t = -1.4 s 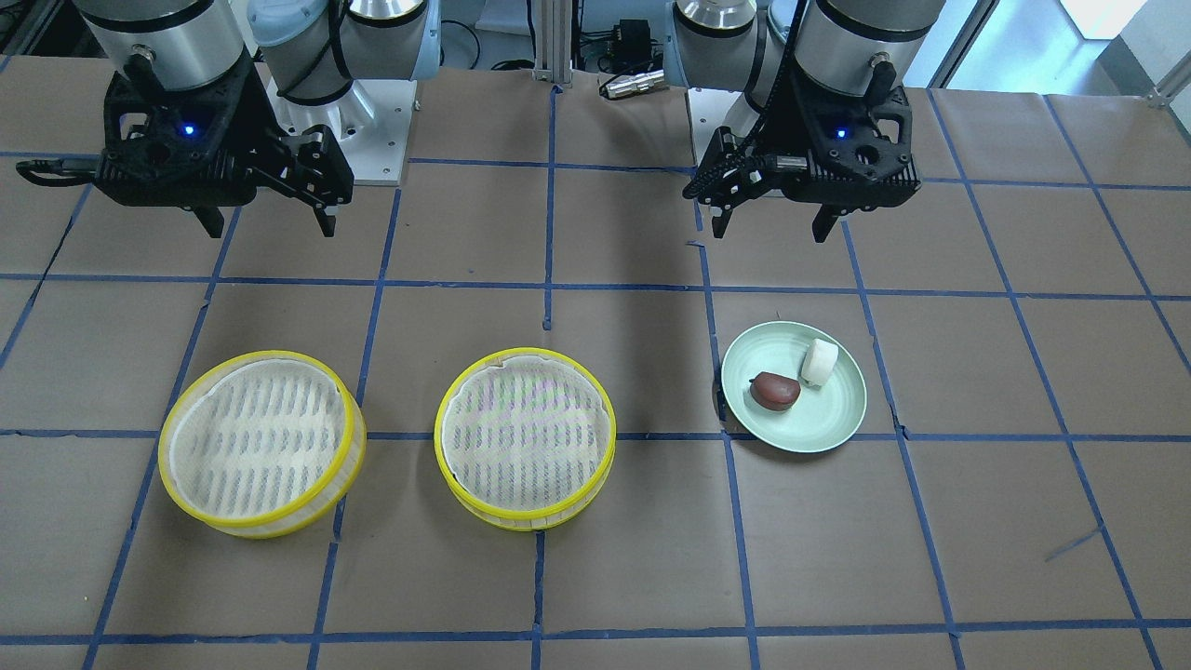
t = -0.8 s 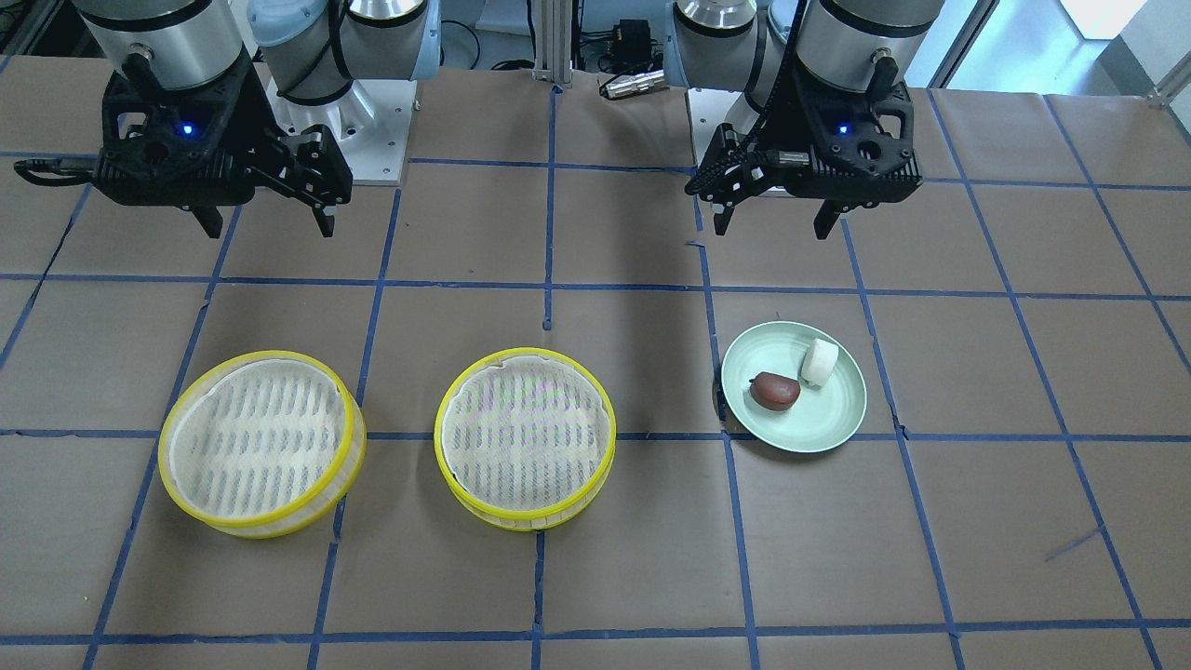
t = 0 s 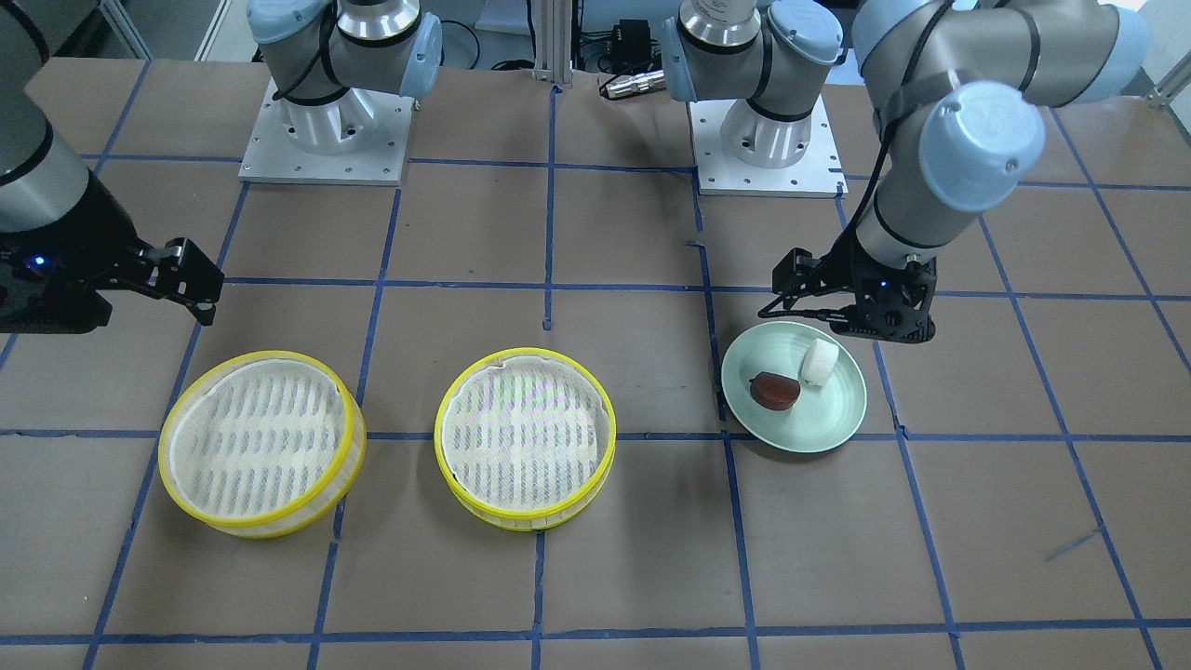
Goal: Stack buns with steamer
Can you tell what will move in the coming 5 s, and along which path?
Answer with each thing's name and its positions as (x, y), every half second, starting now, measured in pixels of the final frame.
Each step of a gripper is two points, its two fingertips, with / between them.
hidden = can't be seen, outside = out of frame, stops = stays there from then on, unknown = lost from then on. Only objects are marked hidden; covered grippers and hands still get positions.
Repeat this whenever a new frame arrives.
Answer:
white bun: (819, 361) hidden hidden hidden hidden hidden (560, 396) (586, 428) (588, 426) (590, 424) hidden
yellow-rimmed steamer tray: (261, 443) (261, 443) (261, 443) (258, 443) (249, 444) (240, 444) (232, 443) (241, 431) (369, 423) (484, 417) (508, 418)
robot's left gripper: (860, 313)/(786, 304) (852, 363)/(788, 340) (832, 381)/(778, 357) (814, 378)/(801, 372) (814, 383)/(804, 381) (680, 383)/(671, 385) (558, 415)/(547, 419) (587, 406)/(534, 423) (740, 409)/(672, 408) (815, 391)/(751, 380) (786, 394)/(731, 383)
robot's right gripper: (206, 319)/(111, 319) (176, 397)/(91, 397) (187, 417)/(111, 415) (208, 425)/(141, 423) (185, 431)/(166, 431) (158, 439)/(151, 439) (139, 438)/(132, 439) (141, 423)/(133, 423) (230, 404)/(222, 403) (401, 384)/(394, 382) (434, 388)/(427, 386)

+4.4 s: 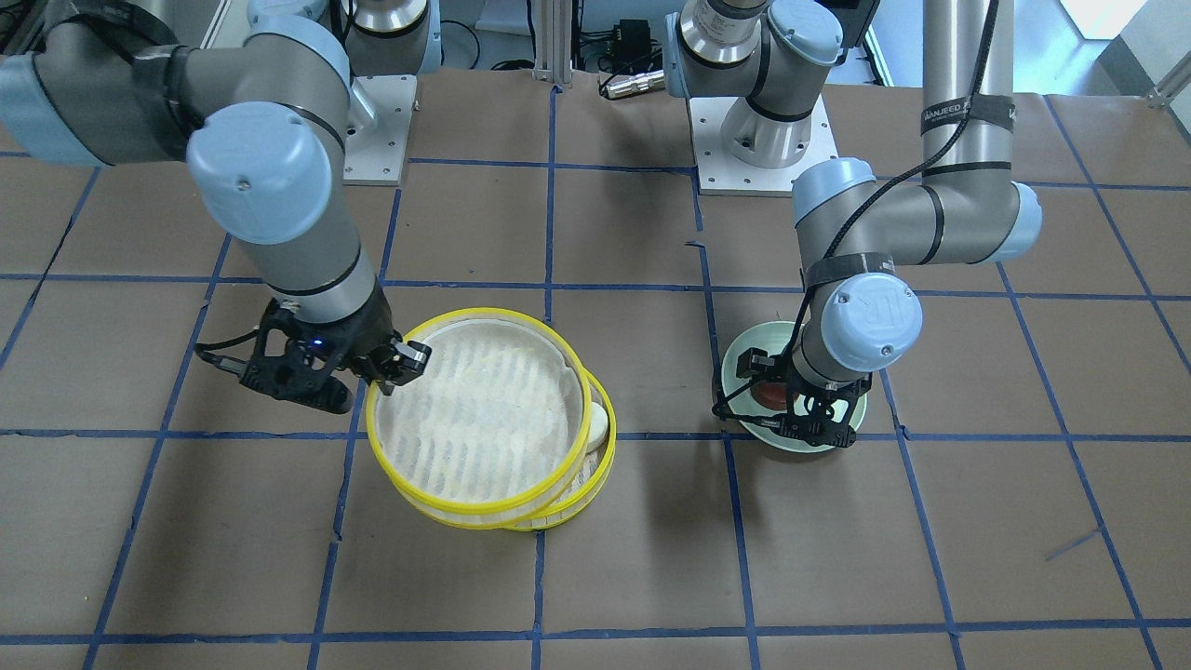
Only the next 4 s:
brown bun: (774, 391) (767, 393) (759, 397) (748, 404) (660, 398) (601, 396) (591, 402) (583, 408) (583, 408)
yellow-rimmed steamer tray: (480, 417) (505, 418) (521, 419) stops
robot's left gripper: (818, 391)/(752, 381) (787, 393)/(730, 382) (786, 404)/(759, 399) (766, 404)/(752, 406) (628, 384)/(616, 397) (590, 373)/(571, 399) (605, 360)/(567, 411) (708, 360)/(646, 381) (807, 273)/(717, 269)
robot's right gripper: (384, 384)/(377, 383) (434, 387)/(427, 385) (436, 392)/(429, 390) (437, 393)/(431, 391) (439, 390)/(428, 387) (438, 388)/(373, 375) (331, 329)/(242, 318) (325, 214)/(226, 205) (332, 193)/(233, 185)

